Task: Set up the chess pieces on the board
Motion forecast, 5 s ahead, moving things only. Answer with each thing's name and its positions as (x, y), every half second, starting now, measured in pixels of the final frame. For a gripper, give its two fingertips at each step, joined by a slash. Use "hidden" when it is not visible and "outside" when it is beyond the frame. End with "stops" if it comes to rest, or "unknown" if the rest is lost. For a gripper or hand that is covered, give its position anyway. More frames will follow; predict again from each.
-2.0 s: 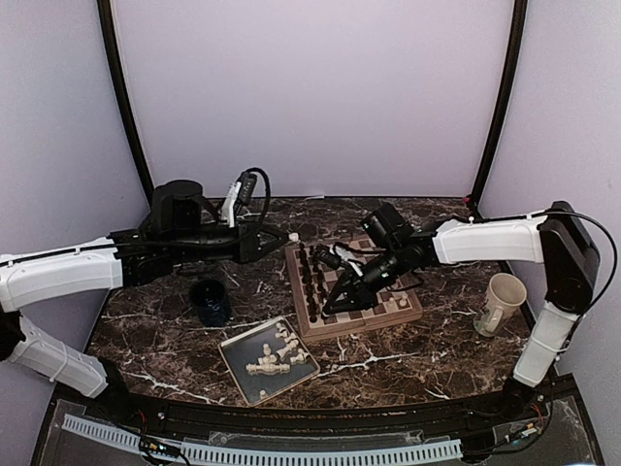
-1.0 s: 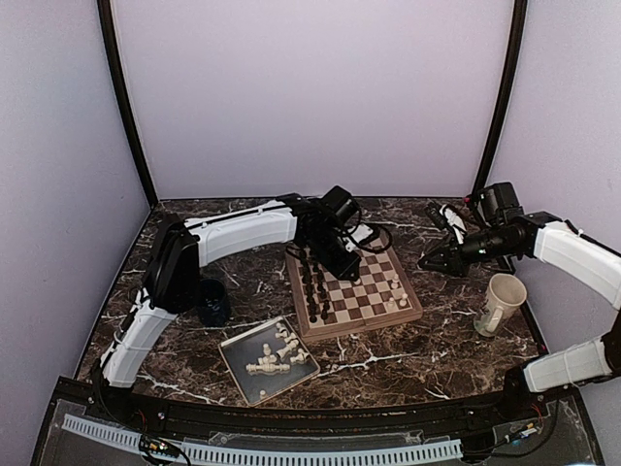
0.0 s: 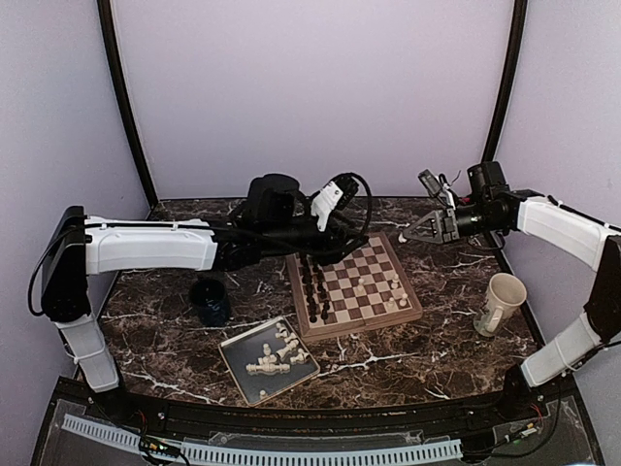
white chess pawn: (404, 237) (402, 231) (402, 228) (401, 227) (401, 226) (370, 260) (330, 292) (321, 290) stops
white chess pawn: (391, 303) (391, 303) (391, 303) (391, 303) (391, 303) (402, 311) (445, 338) (495, 358) hidden hidden hidden
robot's left gripper: (354, 226)/(366, 241) (382, 224)/(395, 243) (394, 220)/(406, 234) (397, 225)/(406, 237) (399, 226)/(407, 235) (394, 233)/(400, 240) (365, 249)/(371, 257) (350, 260)/(359, 275) (310, 258)/(322, 271) stops
robot's right gripper: (404, 234)/(404, 234) (402, 225)/(401, 227) (402, 225)/(401, 227) (403, 224)/(402, 226) (403, 226)/(402, 228) (411, 225)/(410, 228) (427, 238)/(431, 236) (439, 264)/(444, 255) (441, 277)/(445, 267) (507, 247)/(517, 241) (535, 321)/(545, 319)

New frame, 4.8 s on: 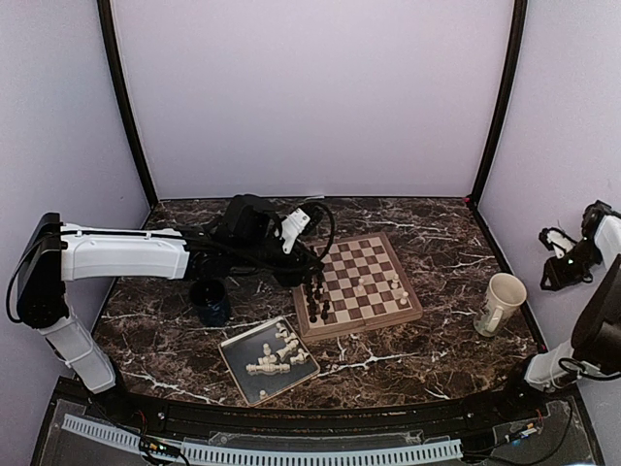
white chess pawn: hidden hidden hidden hidden hidden (504, 249) (453, 249) (373, 278) (360, 290) (362, 300) (366, 304)
robot's left gripper: (309, 254)/(322, 267) (308, 250)/(322, 264) (308, 251)/(322, 264) (308, 251)/(321, 265) (308, 252)/(321, 265) (313, 250)/(326, 263) (312, 246)/(326, 259) (301, 238)/(316, 251) (293, 236)/(309, 249) (288, 241)/(304, 253) (285, 235)/(300, 248)
robot's right gripper: (542, 286)/(552, 283) (531, 350)/(542, 347) (538, 368)/(550, 363) (538, 372)/(548, 369) (541, 373)/(546, 372) (542, 303)/(546, 301) (442, 246)/(444, 242) (372, 285)/(374, 281) (360, 298)/(362, 294) (360, 310)/(364, 300) (358, 294)/(363, 284)

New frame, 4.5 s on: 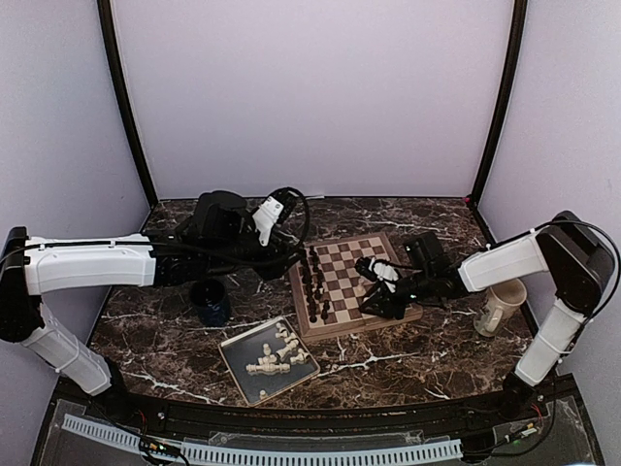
white chess pawn: (362, 301) (366, 304) (371, 307) (375, 310) (376, 310) (376, 310) (383, 300) (392, 291) (394, 292) stops
robot's left gripper: (288, 240)/(304, 253) (284, 236)/(300, 249) (283, 240)/(299, 253) (283, 241)/(299, 254) (284, 241)/(299, 255) (282, 245)/(297, 259) (283, 247)/(298, 260) (285, 249)/(300, 263) (286, 250)/(301, 264) stops
robot's right gripper: (360, 309)/(364, 300) (358, 295)/(363, 285) (362, 299)/(368, 288) (367, 305)/(372, 293) (361, 285)/(367, 274) (373, 314)/(376, 302) (374, 309)/(375, 307) (393, 286)/(394, 284) (397, 285)/(399, 282) (400, 287)/(402, 284) (400, 279)/(406, 271)

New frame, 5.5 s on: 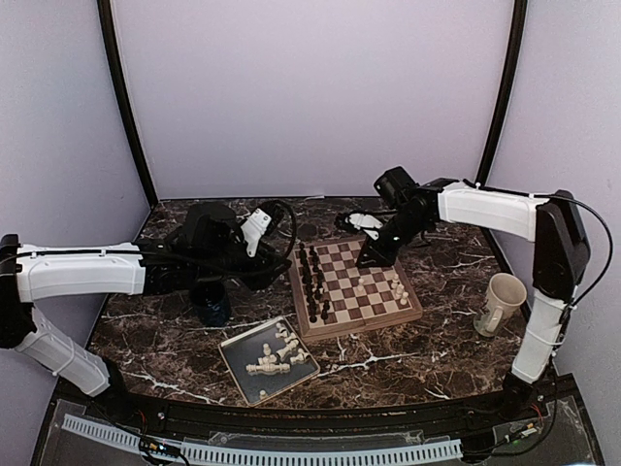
white chess pawn: (321, 290) (321, 290) (321, 290) (321, 290) (323, 291) (331, 286) (347, 271) (346, 261) (346, 257) (348, 254) (370, 256)
robot's left gripper: (274, 251)/(290, 264) (265, 250)/(281, 262) (264, 253)/(280, 265) (263, 254)/(279, 266) (263, 255)/(279, 267) (264, 255)/(280, 267) (290, 263)/(306, 266) (328, 253)/(338, 247) (338, 255)/(344, 249) (346, 254)/(348, 251) (366, 242)/(368, 241)
robot's right gripper: (358, 266)/(360, 260) (327, 286)/(329, 279) (321, 292)/(324, 285) (322, 294)/(324, 287) (323, 294)/(324, 291) (338, 295)/(339, 292) (354, 273)/(355, 270) (352, 265)/(354, 262) (352, 264)/(354, 261) (353, 259)/(354, 256) (402, 249)/(407, 243)

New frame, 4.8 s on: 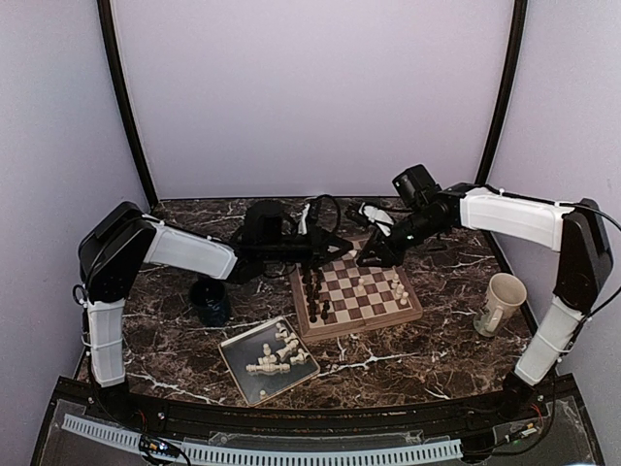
white chess pawn: (361, 283) (361, 283) hidden hidden hidden (361, 283) (361, 283) (361, 283) (366, 255) (374, 235) (374, 237)
white chess pawn: (351, 253) (392, 258) (398, 295) hidden hidden (390, 306) stops
robot's left gripper: (350, 250)/(352, 248) (391, 250)/(393, 252) (396, 294)/(398, 298) (395, 300)/(397, 304) (393, 298)/(399, 308) (362, 259)/(370, 274) (284, 226)/(297, 236) (287, 226)/(300, 235) (289, 228)/(301, 236) stops
robot's right gripper: (359, 263)/(363, 255) (427, 239)/(433, 234) (425, 237)/(432, 233) (425, 239)/(432, 234) (425, 240)/(432, 234) (397, 232)/(403, 224) (357, 279)/(362, 268) (359, 284)/(363, 275) (360, 267)/(361, 264) (372, 234)/(374, 232) (372, 237)/(375, 234)

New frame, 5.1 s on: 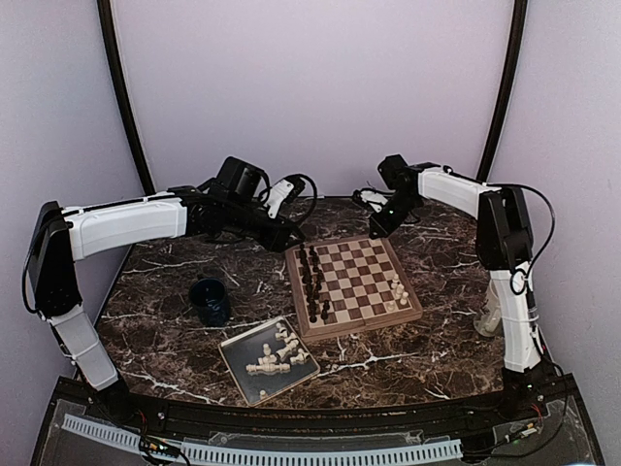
white chess pawn: (267, 349) (267, 349) (267, 349) (267, 349) (267, 349) (279, 329) (294, 303) hidden hidden (386, 297) (386, 297)
robot's left gripper: (292, 231)/(304, 240) (292, 231)/(303, 240) (282, 270)/(292, 278) (269, 327)/(278, 337) (266, 343)/(272, 350) (266, 344)/(268, 348) (307, 293)/(309, 296) (358, 283)/(360, 286) (377, 285)/(379, 288) (384, 293)/(386, 296) (381, 291)/(387, 298)
robot's right gripper: (374, 237)/(376, 235) (373, 241)/(381, 235) (389, 220)/(398, 211) (388, 231)/(396, 221) (388, 230)/(395, 220) (388, 230)/(395, 220) (390, 231)/(397, 221) (404, 217)/(413, 208) stops

